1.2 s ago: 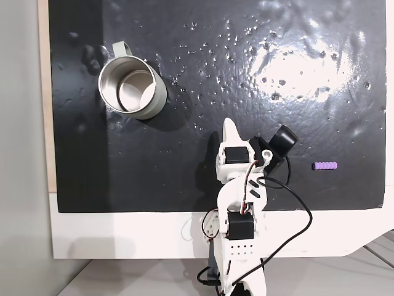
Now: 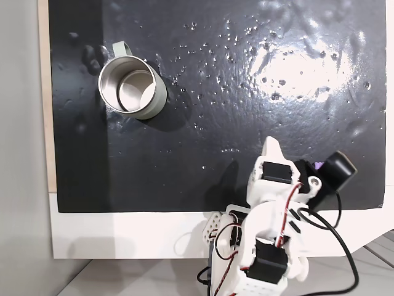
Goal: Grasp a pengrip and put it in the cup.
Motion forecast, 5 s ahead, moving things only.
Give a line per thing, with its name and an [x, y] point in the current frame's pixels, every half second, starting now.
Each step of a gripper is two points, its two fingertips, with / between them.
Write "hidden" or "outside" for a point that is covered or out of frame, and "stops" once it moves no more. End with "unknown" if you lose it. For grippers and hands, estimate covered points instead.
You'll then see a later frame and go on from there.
purple pen grip: [325, 166] [325, 166] [325, 166] [325, 166] [325, 166] [324, 167] [323, 167] [293, 148] hidden hidden hidden
gripper: [269, 139]/[269, 139] [331, 182]/[331, 181] [342, 189]/[352, 161] [327, 181]/[333, 155] [321, 178]/[323, 164] [325, 178]/[325, 177] [336, 173]/[337, 172] [296, 150]/[296, 149] [239, 112]/[239, 110] [164, 100]/[163, 99] [119, 99]/[118, 98]

